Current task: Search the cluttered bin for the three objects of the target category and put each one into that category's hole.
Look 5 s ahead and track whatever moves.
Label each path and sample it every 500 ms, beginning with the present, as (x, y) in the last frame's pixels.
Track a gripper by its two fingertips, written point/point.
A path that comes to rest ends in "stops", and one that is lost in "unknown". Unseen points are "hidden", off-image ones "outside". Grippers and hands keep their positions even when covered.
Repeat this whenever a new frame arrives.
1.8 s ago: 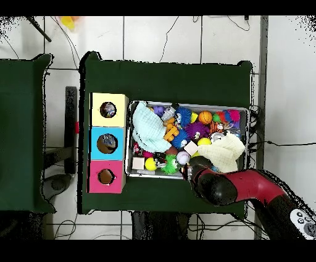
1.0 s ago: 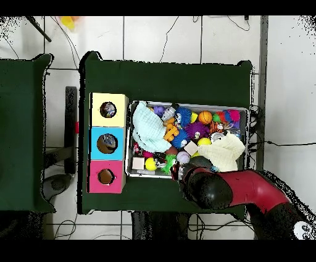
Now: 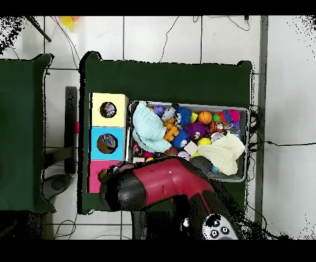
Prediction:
gripper: (133, 164)/(133, 164) (117, 166)/(117, 166) (122, 165)/(122, 165) (126, 168)/(126, 168) (118, 175)/(118, 175) (116, 177)/(116, 177) (121, 173)/(121, 173) (116, 174)/(116, 174) (108, 177)/(108, 177) (110, 176)/(110, 176) (115, 174)/(115, 174)

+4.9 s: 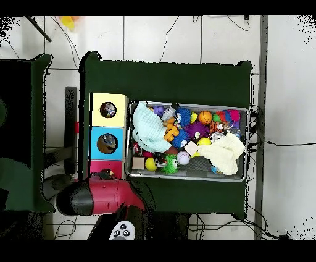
gripper: (115, 174)/(115, 174) (114, 174)/(114, 174) (108, 174)/(118, 175) (109, 173)/(117, 175) (116, 173)/(116, 173) (115, 172)/(115, 172) (113, 172)/(113, 172) (130, 158)/(130, 158) (152, 138)/(152, 138) (157, 128)/(157, 128) (152, 129)/(152, 129)

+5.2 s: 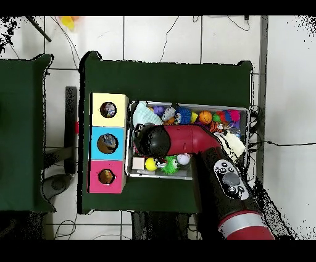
gripper: (150, 129)/(150, 129) (147, 129)/(148, 129) (142, 127)/(152, 129) (138, 128)/(147, 129) (138, 128)/(147, 129) (148, 121)/(157, 122) (149, 124)/(159, 125) (148, 130)/(158, 130) (147, 133)/(157, 133) (148, 135)/(158, 135) (154, 133)/(164, 134)

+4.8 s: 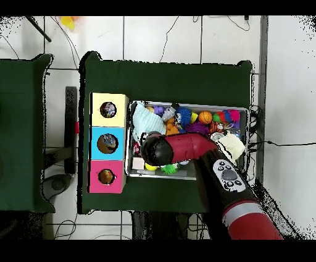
gripper: (150, 135)/(159, 135) (160, 131)/(169, 132) (170, 129)/(179, 131) (168, 130)/(177, 132) (180, 134)/(189, 135) (191, 132)/(200, 134) (193, 126)/(202, 128) (198, 124)/(207, 125) (204, 123)/(213, 124) (210, 121)/(219, 122) (211, 121)/(220, 122)

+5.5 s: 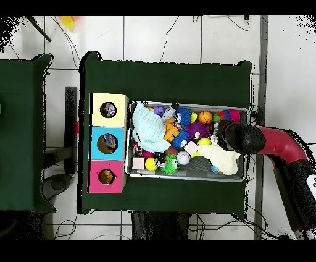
gripper: (211, 123)/(219, 124) (212, 122)/(221, 123) (214, 122)/(222, 121) (213, 122)/(222, 121) (208, 122)/(216, 121) (209, 121)/(209, 121) (208, 125)/(216, 124) (209, 128)/(218, 126) (210, 128)/(219, 126) (216, 124)/(216, 124) (216, 124)/(216, 124)

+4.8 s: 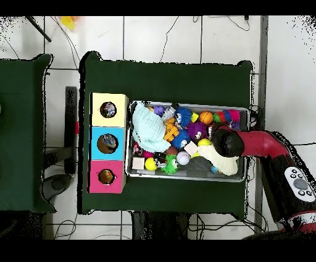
gripper: (216, 124)/(216, 124) (215, 125)/(215, 125) (212, 130)/(212, 130) (210, 133)/(211, 133) (207, 133)/(216, 132) (207, 134)/(216, 133) (212, 135)/(221, 135) (215, 134)/(224, 134) (211, 129)/(220, 129) (210, 128)/(218, 128) (214, 127)/(214, 127)

